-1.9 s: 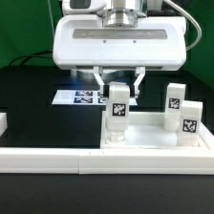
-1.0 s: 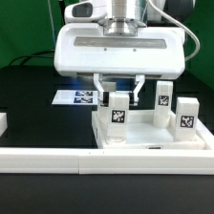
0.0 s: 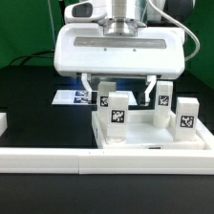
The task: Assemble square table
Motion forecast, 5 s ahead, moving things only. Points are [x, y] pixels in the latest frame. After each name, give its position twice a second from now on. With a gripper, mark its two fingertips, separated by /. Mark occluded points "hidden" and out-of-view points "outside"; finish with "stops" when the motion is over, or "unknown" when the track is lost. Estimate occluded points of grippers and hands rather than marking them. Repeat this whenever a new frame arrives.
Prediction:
gripper: [97, 103]/[139, 105] [97, 103]/[139, 102] [104, 107]/[147, 103] [100, 114]/[142, 111] [112, 112]/[130, 113] [112, 114]/[127, 118] [116, 113]/[122, 120] [116, 112]/[127, 121] [112, 110]/[147, 114] [104, 111]/[148, 109] [109, 112]/[130, 112]

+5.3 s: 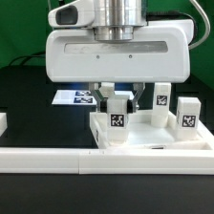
white table leg: [117, 120] [118, 120] [120, 121] [121, 121] [121, 121] [122, 121] [121, 121] [123, 121] [122, 121] stops
white square tabletop with attached legs: [147, 131] [147, 131] [154, 133] stops
gripper: [107, 112]/[127, 112] [106, 110]/[117, 114] [115, 109]/[115, 114] [111, 108]/[134, 117] [104, 110]/[142, 115] [110, 112]/[135, 114] [113, 112]/[130, 114] [120, 111]/[125, 116] [125, 111]/[126, 117] [109, 114]/[137, 121] [102, 116]/[145, 118]

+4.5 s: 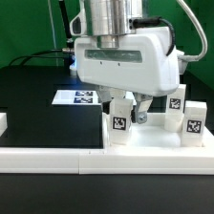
gripper: [109, 114]/[137, 121] [102, 116]/[145, 118] [110, 116]/[130, 118] [114, 112]/[124, 117] [120, 113]/[119, 119] [119, 113]/[131, 123] [111, 114]/[143, 123] [108, 118]/[145, 124] [116, 119]/[130, 124] [118, 119]/[120, 124] [132, 116]/[121, 123]

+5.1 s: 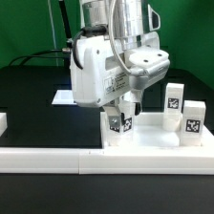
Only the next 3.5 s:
gripper: [132, 116]/[121, 123] [126, 113]/[135, 125] [108, 116]/[139, 124] [112, 118]/[136, 122] [115, 118]/[127, 123] [119, 117]/[121, 124] [124, 115]/[116, 123] [126, 113]/[110, 125]

